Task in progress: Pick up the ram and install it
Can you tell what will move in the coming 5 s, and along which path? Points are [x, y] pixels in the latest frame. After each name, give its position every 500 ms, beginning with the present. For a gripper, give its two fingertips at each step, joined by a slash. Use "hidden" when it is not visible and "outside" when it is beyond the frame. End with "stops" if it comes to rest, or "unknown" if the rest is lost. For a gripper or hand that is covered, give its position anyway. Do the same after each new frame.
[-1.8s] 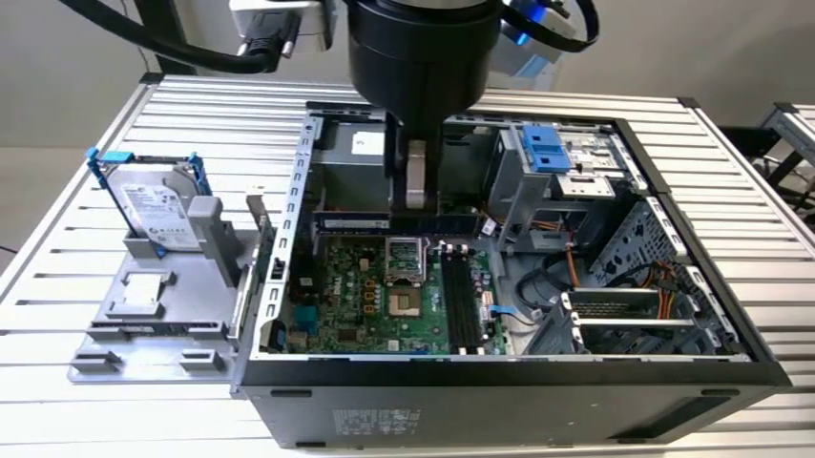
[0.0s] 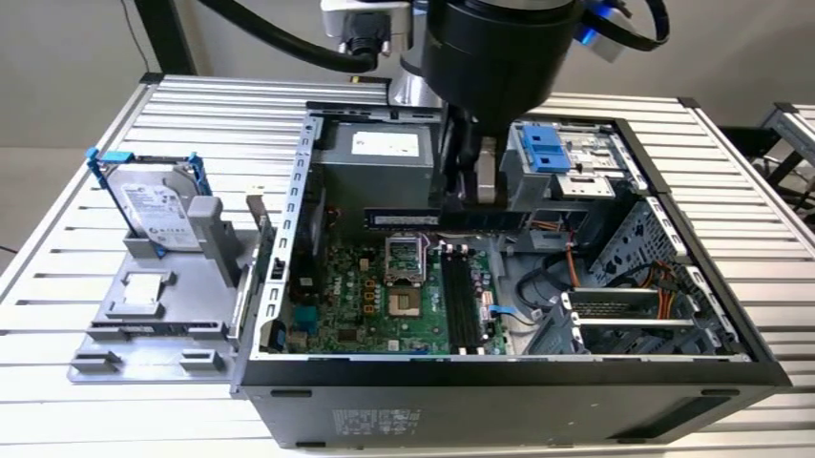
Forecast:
RAM stick: [446, 221] [460, 221] [475, 220] [488, 220] [499, 219] [507, 218] [510, 213] [513, 209] [516, 205] stops
gripper: [451, 216]/[451, 216] [463, 215]/[463, 215] [477, 214]/[477, 214] [491, 214]/[491, 214] [502, 214]/[502, 214] [515, 214]/[515, 214] [526, 213]/[526, 213] [525, 210]/[525, 210] [522, 201]/[522, 201] stops

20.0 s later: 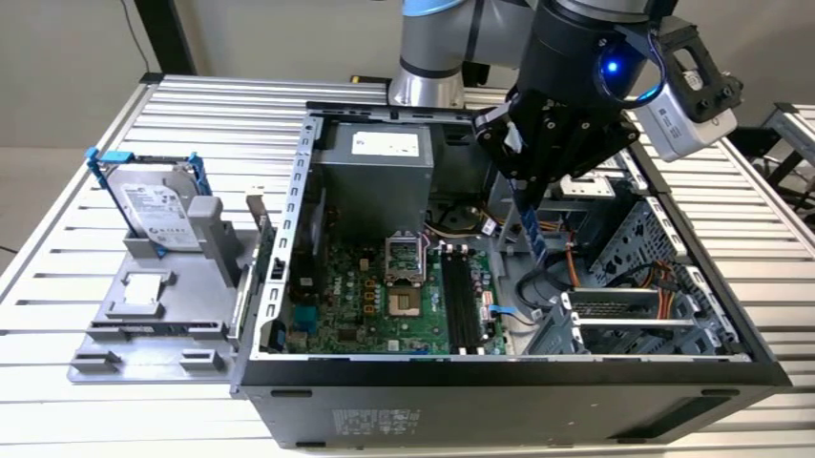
RAM stick: [526, 212] [524, 218] [521, 224] [518, 230] [514, 237] [511, 243] [507, 249] [503, 255] [500, 259] [498, 263] [495, 267]
gripper: [526, 202]/[526, 202] [524, 207]/[524, 207] [521, 214]/[521, 214] [518, 220]/[518, 220] [514, 227]/[514, 227] [511, 233]/[511, 233] [508, 239]/[508, 239] [502, 244]/[502, 244] [499, 248]/[499, 248] [498, 250]/[498, 250] [495, 256]/[495, 256]

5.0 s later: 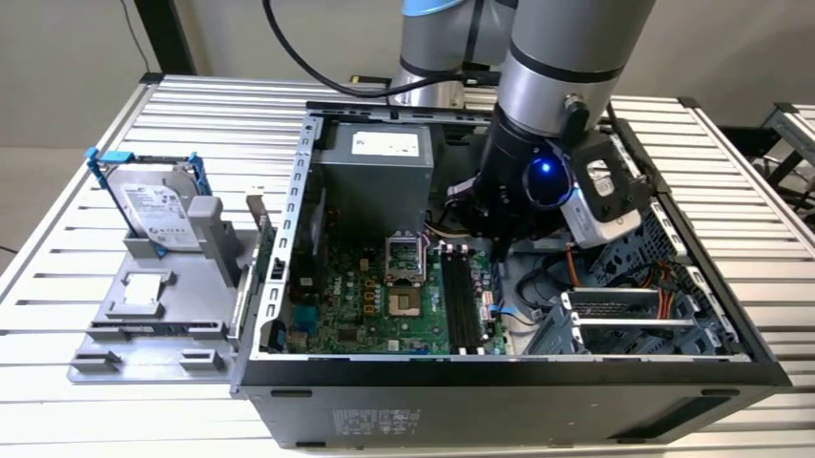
RAM stick: [495, 267] [491, 272] [487, 277] [486, 280] [484, 283] [483, 286] [481, 288] [480, 290] stops
gripper: [495, 256]/[495, 256] [492, 260]/[492, 260] [490, 264]/[490, 264] [487, 265]/[487, 265] [485, 268]/[485, 268] [484, 272]/[484, 272] [483, 275]/[483, 275] [481, 277]/[481, 277] [480, 280]/[480, 280] stops

